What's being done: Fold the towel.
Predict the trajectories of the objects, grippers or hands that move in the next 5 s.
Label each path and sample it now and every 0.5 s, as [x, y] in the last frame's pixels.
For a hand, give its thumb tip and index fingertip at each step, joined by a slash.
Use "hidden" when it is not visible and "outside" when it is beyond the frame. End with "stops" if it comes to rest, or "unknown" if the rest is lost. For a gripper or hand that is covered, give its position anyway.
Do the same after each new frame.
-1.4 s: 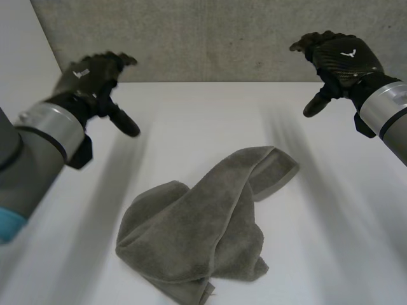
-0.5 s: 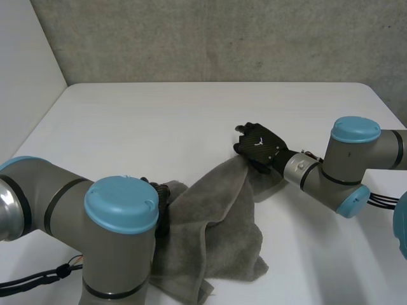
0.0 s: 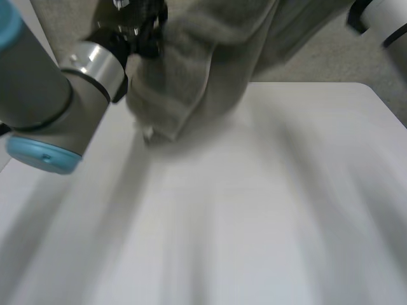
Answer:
grey towel: [223, 44] [219, 89] [215, 134] [211, 179] [213, 175] [215, 171] [215, 167] [214, 145] [199, 111] [194, 113] [204, 139]
left hand: [151, 52]/[162, 22] [143, 111]/[154, 73] [134, 171]/[146, 124] [126, 230]/[139, 175] [133, 214]/[142, 168] [140, 198]/[145, 161] [140, 183]/[143, 155] [123, 141]/[129, 118] [114, 103]/[123, 79] [108, 116]/[118, 89] [105, 153]/[114, 124]
right hand: outside outside outside [289, 205]/[256, 154] [290, 198]/[262, 157] [291, 192]/[269, 159] [291, 186]/[275, 162] [297, 136]/[282, 118] [314, 90]/[301, 72] [322, 109]/[308, 85] [321, 158]/[305, 122]

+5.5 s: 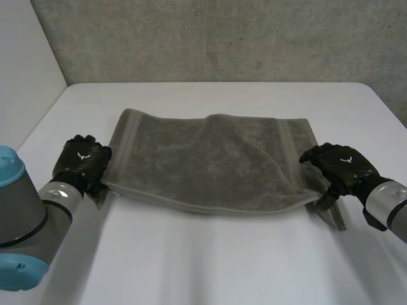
grey towel: [215, 164] [215, 164] [225, 158] [225, 172] [225, 177] [222, 87] [220, 107] [229, 158] [245, 180] [243, 176] [241, 173]
left hand: [102, 189]/[109, 159] [95, 198]/[104, 171] [98, 185]/[109, 167] [96, 193]/[110, 173] [89, 210]/[100, 185] outside [100, 165]/[109, 149] [94, 165]/[103, 152] [122, 172]/[133, 156] [120, 160]/[130, 143] [120, 159]/[131, 137]
right hand: [319, 207]/[301, 160] [321, 209]/[311, 187] [363, 162]/[356, 150] [360, 164]/[350, 156] [349, 178]/[338, 168] outside [343, 145]/[335, 136] [394, 140]/[385, 131] [351, 133]/[342, 127] [333, 140]/[323, 131] [335, 146]/[323, 126]

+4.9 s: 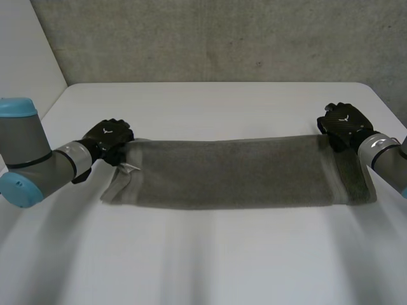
grey towel: [242, 173] [238, 173] [235, 174] [236, 175] [240, 176] [249, 178] [241, 179] [229, 181] [227, 181] [229, 181] [235, 183]
left hand: [121, 160]/[130, 141] [116, 157]/[132, 122] [119, 154]/[135, 120] [131, 157]/[144, 126] [136, 163]/[149, 113] [132, 163]/[143, 114] [129, 168]/[140, 117] [125, 173]/[138, 121] [164, 184]/[183, 128] [180, 193]/[198, 143] [179, 201]/[194, 164]
right hand: [335, 146]/[322, 131] [339, 143]/[324, 107] [350, 165]/[328, 117] [358, 201]/[335, 162] [359, 198]/[346, 174] [377, 190]/[366, 172] [288, 186]/[273, 169] [172, 182]/[153, 166] [255, 196]/[228, 155] [292, 202]/[267, 157] [299, 201]/[281, 168]

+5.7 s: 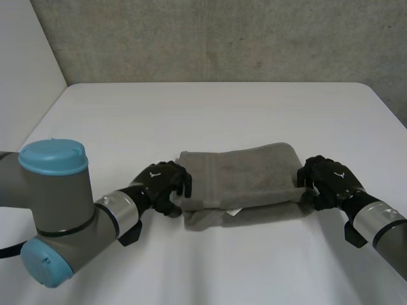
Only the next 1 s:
grey towel: [242, 184] [233, 190] [227, 194]
left hand: [178, 213]/[188, 194] [142, 193]/[149, 168] [120, 182]/[126, 152]
right hand: [308, 200]/[300, 183] [253, 189]/[243, 173] [221, 183]/[209, 166]

